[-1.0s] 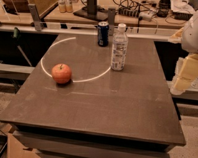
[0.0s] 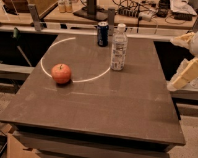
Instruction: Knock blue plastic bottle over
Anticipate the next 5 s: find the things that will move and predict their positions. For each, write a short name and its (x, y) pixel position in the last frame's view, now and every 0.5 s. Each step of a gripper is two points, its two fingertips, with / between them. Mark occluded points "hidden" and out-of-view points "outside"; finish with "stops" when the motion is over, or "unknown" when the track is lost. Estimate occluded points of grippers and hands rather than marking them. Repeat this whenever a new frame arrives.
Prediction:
clear plastic water bottle: (119, 49) (119, 49) (119, 49) (119, 49) (119, 49) (119, 49) (117, 48) (114, 44) (112, 33) (120, 35) (131, 52)
robot gripper with tan fingers: (169, 88)/(171, 41) (158, 82)/(165, 43) (147, 77)/(158, 44) (136, 73)/(149, 43) (124, 70)/(141, 41) (117, 62)/(133, 39) (112, 56)/(122, 41) (108, 50)/(114, 39) (106, 42)/(111, 29) (115, 45)/(116, 32) (128, 61)/(126, 49)

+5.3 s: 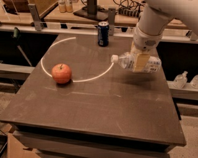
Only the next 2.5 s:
clear plastic water bottle: (138, 63) (132, 68) (128, 68) stops
robot gripper with tan fingers: (136, 71)/(132, 60) (130, 76)/(128, 64) (126, 77)/(123, 64) (130, 77)/(125, 51) (137, 68)/(142, 38) (143, 59)/(158, 30)

